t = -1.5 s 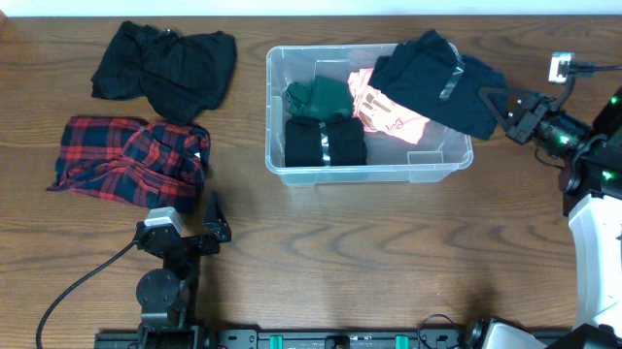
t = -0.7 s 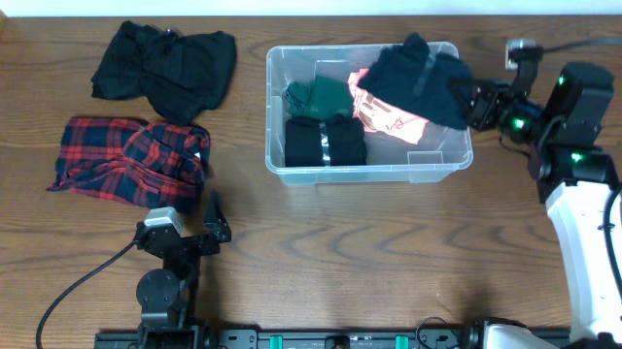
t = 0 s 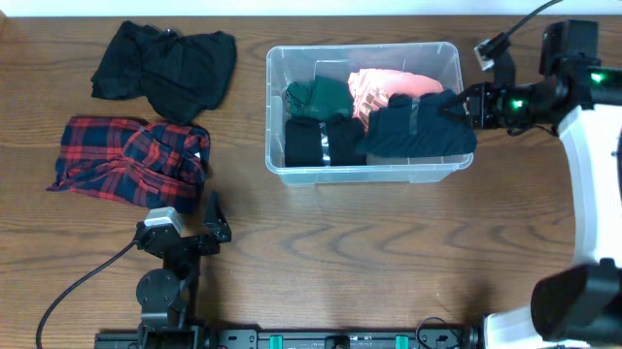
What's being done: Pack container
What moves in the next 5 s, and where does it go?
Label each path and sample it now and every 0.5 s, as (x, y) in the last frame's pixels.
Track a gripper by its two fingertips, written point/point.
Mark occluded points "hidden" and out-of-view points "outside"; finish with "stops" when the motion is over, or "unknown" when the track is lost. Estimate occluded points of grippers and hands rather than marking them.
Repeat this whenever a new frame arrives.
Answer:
navy taped clothing bundle: (418, 126) (414, 133) (411, 141) (408, 146) stops
robot's left gripper: (166, 191)/(216, 189) (166, 191)/(216, 189) (166, 191)/(216, 189) (166, 191)/(216, 189) (166, 191)/(216, 189) (166, 191)/(216, 189) (166, 191)/(216, 189) (166, 191)/(216, 189) (167, 195)/(217, 192) (134, 158)/(195, 149) (165, 77)/(218, 75)
robot's right gripper: (443, 110)/(443, 110) (422, 120)/(425, 119) (426, 111)/(454, 106) (414, 131)/(414, 131) (413, 160)/(413, 160) (409, 169)/(409, 169) (396, 127)/(417, 122) (490, 42)/(542, 52) (504, 64)/(556, 75) stops

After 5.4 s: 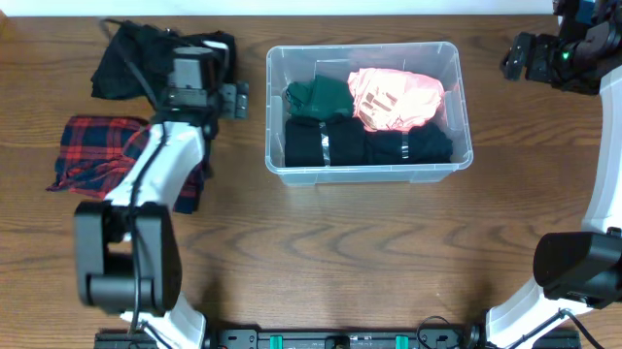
loose black garment: (166, 69) (166, 69) (164, 68) (160, 68) (160, 66) (149, 68) (185, 62) (260, 60) (322, 76) (342, 66) (352, 70)
robot's left gripper: (196, 66)/(242, 75) (201, 75)/(242, 88) (176, 77)/(217, 86) (179, 79)/(182, 80) (150, 47)/(152, 47) (113, 54)/(115, 53) (146, 51)/(148, 50) (225, 57)/(227, 56) (284, 72)/(286, 71) (320, 58)/(321, 58) (351, 48)/(352, 47)

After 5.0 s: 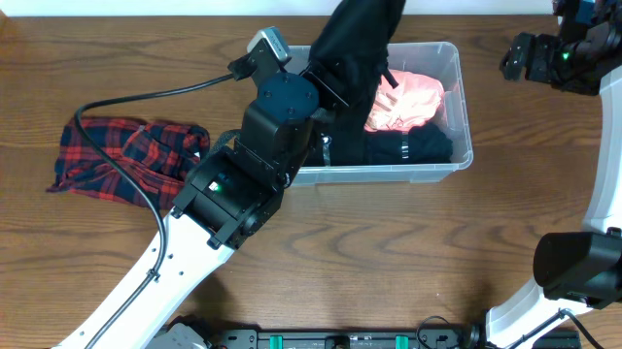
loose black garment: (352, 70) (377, 80) (407, 81) (421, 80) (407, 82) (380, 86) (352, 99) (352, 99) (352, 99) (349, 98) (347, 97)
robot's left gripper: (351, 48)/(352, 47) (401, 41)/(401, 40) (429, 37)/(429, 36) (443, 45)/(444, 44) (440, 51)/(450, 47) (412, 29)/(421, 25) (351, 31)/(366, 31) (316, 39)/(332, 45) (318, 55)/(334, 63) (312, 83)/(327, 91) (330, 83)/(345, 92)

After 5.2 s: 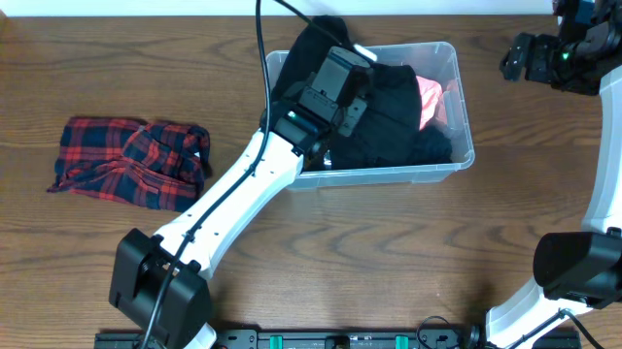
robot's left gripper: (346, 75)/(362, 85) (356, 86)/(371, 96) (356, 93)/(371, 104) (365, 101)/(366, 101) (364, 84)/(365, 85) (363, 68)/(364, 68) (368, 59)/(371, 59) (309, 64)/(325, 66) (291, 70)/(312, 70) (288, 80)/(322, 83) (309, 87)/(312, 87)

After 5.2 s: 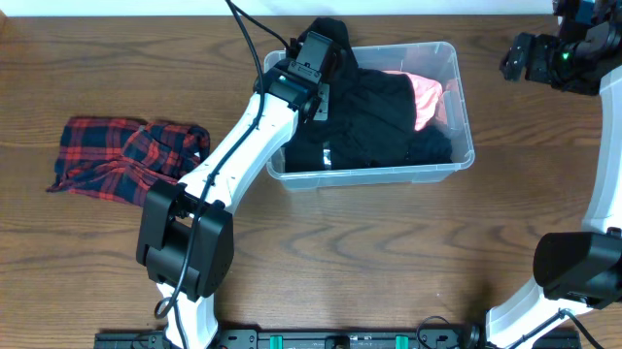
robot's left gripper: (311, 89)/(312, 89) (310, 100)/(311, 100) (313, 77)/(329, 79) (320, 49)/(338, 53) (318, 94)/(330, 97) (318, 95)/(330, 97) (296, 70)/(340, 79) (200, 96)/(256, 97) (182, 125)/(232, 124) (177, 132)/(223, 134) (173, 148)/(215, 152)

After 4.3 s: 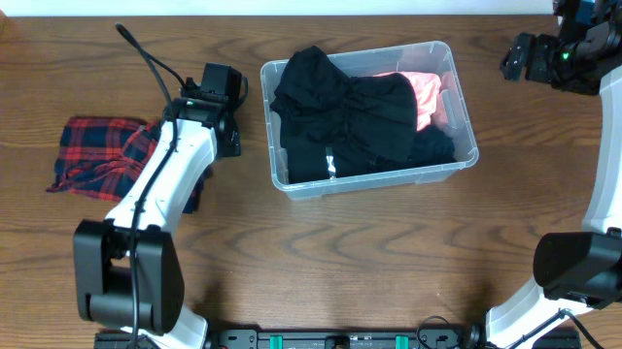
red plaid shirt: (132, 162) (130, 162) (127, 163) (124, 163) (149, 132) (173, 98) (218, 91) (284, 93) (303, 101) (320, 109) (354, 121)
robot's left gripper: (176, 129)/(224, 129) (176, 146)/(219, 150) (156, 150)/(198, 149) (174, 155)/(175, 155) (170, 109)/(172, 109) (176, 82)/(177, 82) (225, 43)/(226, 43) (292, 62)/(293, 62) (315, 72)/(316, 72) (337, 67)/(342, 66) (342, 56)/(377, 49)

